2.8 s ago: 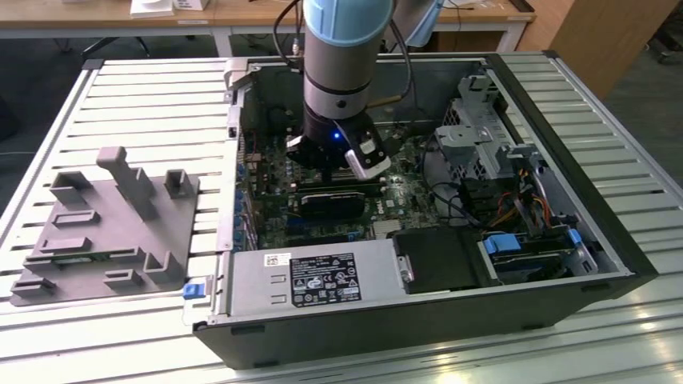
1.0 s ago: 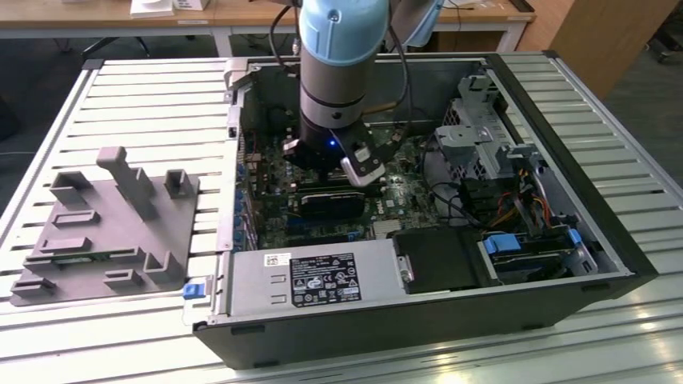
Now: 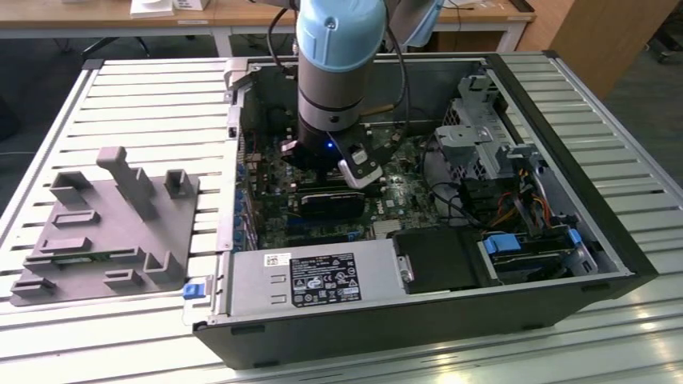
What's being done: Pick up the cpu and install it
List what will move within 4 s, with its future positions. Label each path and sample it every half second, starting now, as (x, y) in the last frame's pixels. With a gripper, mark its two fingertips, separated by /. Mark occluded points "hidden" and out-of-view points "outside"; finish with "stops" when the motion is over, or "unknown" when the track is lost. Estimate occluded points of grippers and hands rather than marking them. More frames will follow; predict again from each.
gripper: (321, 182)/(321, 182) (321, 182)/(320, 182) (321, 182)/(320, 182) (320, 182)/(320, 182) (319, 182)/(319, 182) (319, 180)/(319, 180) (319, 174)/(318, 174) (319, 170)/(318, 170) (319, 166)/(318, 166)

